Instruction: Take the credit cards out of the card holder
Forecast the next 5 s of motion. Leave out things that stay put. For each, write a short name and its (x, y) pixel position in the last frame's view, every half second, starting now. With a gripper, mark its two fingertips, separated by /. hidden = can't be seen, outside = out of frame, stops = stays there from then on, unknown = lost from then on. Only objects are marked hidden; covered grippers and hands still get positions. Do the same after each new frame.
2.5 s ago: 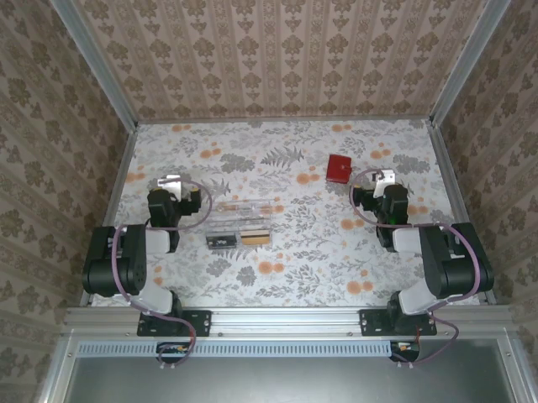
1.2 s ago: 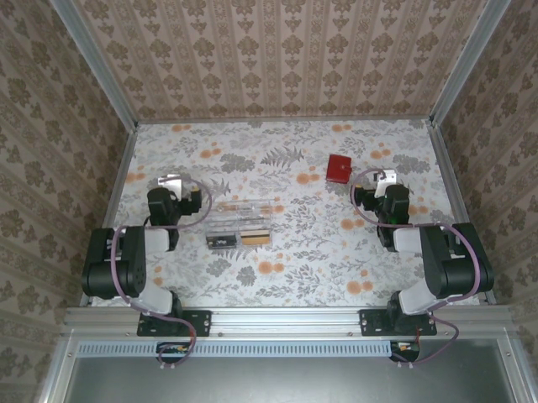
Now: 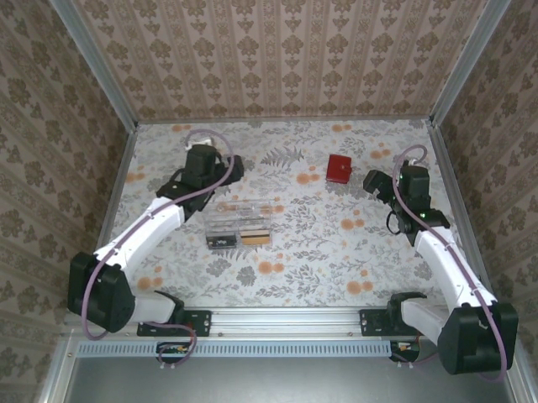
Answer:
red card holder: (339, 169) (339, 169) (339, 169) (337, 179) (334, 192) (332, 205) (330, 209) (328, 212) (328, 213) (329, 214) (329, 218)
robot's left gripper: (204, 170)/(234, 163) (224, 180)/(255, 181) (225, 183)/(256, 185) (221, 183)/(251, 183) (218, 187)/(249, 187) (221, 190)/(251, 190) (245, 201)/(274, 203) (246, 201)/(275, 202) (242, 201)/(271, 202) (248, 203)/(276, 204) (305, 211)/(305, 211)
robot's right gripper: (373, 177)/(399, 191) (363, 161)/(389, 175) (352, 150)/(377, 161) (329, 151)/(347, 157) (331, 161)/(344, 162) (323, 192)/(336, 193) (321, 197)/(336, 198) (325, 207)/(337, 206) (329, 208)/(336, 208) (336, 209)/(337, 209) (335, 218)/(336, 218)

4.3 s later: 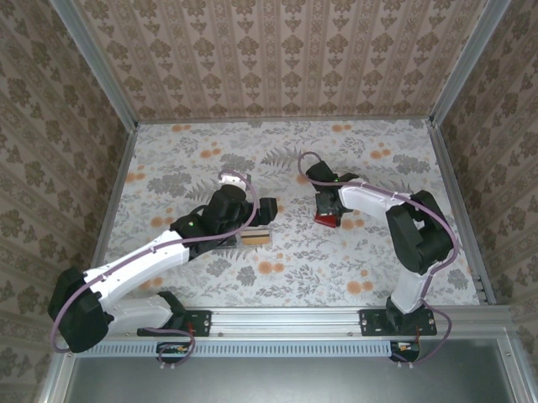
red card holder: (329, 213) (330, 216) (327, 221) (325, 224) (325, 223) (330, 222) (334, 221) (335, 220) (334, 221) (338, 221) (323, 224)
robot's left gripper: (242, 202)/(271, 202) (285, 209)/(290, 208) (314, 217)/(314, 217) (318, 222)/(318, 222) (319, 222)/(319, 222) (299, 209)/(312, 203) (285, 195)/(299, 191) (292, 204)/(306, 202) (297, 210)/(311, 208) (301, 211)/(315, 209) (300, 215)/(312, 213)
robot's right gripper: (334, 207)/(335, 207) (336, 212)/(337, 212) (331, 221)/(332, 221) (329, 220)/(329, 220) (348, 220)/(348, 220) (342, 208)/(343, 208) (351, 207)/(352, 207) (370, 216)/(386, 222) (346, 210)/(366, 216) (359, 217)/(363, 218) (345, 223)/(346, 223)

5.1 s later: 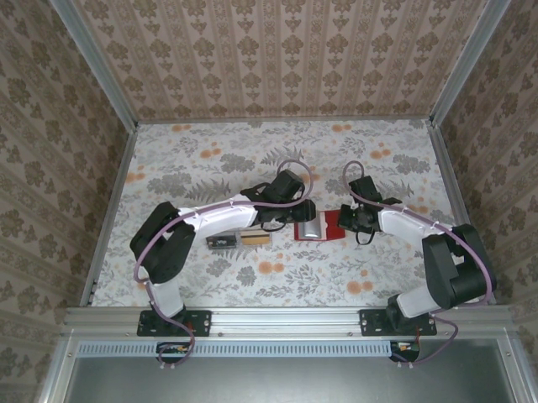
robot's left gripper: (300, 215)/(312, 214) (297, 224)/(310, 223) (315, 221)/(327, 220) (331, 224)/(341, 223) (333, 229)/(342, 228) (336, 226)/(339, 226) (336, 230)/(338, 230) (315, 221)/(323, 220) (302, 225)/(312, 223) (305, 226)/(316, 224) (308, 226)/(327, 223)
robot's right gripper: (343, 223)/(344, 223) (341, 222)/(342, 223) (341, 223)/(342, 223) (347, 221)/(354, 223) (356, 217)/(362, 220) (344, 219)/(354, 224) (338, 213)/(349, 220) (341, 220)/(348, 223) stops

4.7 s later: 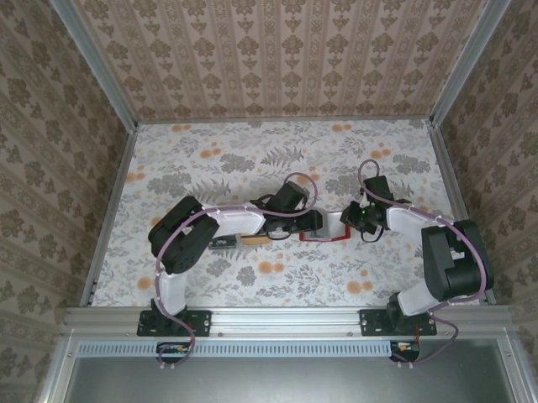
robot's left gripper: (307, 227)/(320, 225) (309, 225)/(330, 222) (310, 224)/(332, 221) (311, 225)/(332, 222) (311, 225)/(331, 222) (310, 225)/(331, 223) (311, 225)/(331, 222) (311, 225)/(331, 222) (310, 225)/(328, 222) (314, 223)/(321, 222) (316, 224)/(316, 224)
robot's right gripper: (343, 220)/(348, 223) (343, 220)/(348, 223) (343, 219)/(352, 224) (349, 209)/(354, 211) (333, 216)/(336, 218) (330, 219)/(334, 221) (330, 223)/(334, 226) stops

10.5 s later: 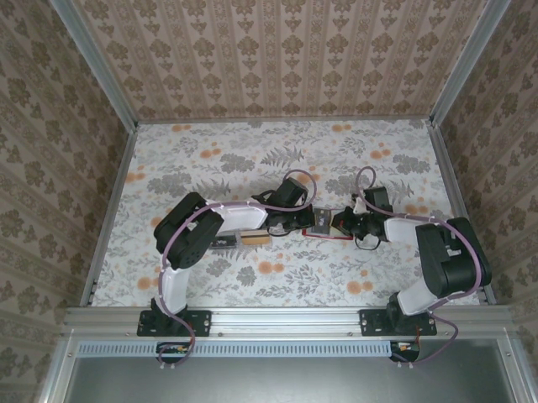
black credit card: (321, 222) (319, 222) (317, 222) (317, 222) (318, 222) (319, 222) (320, 222) (324, 222) (328, 222) (335, 222) (341, 222)

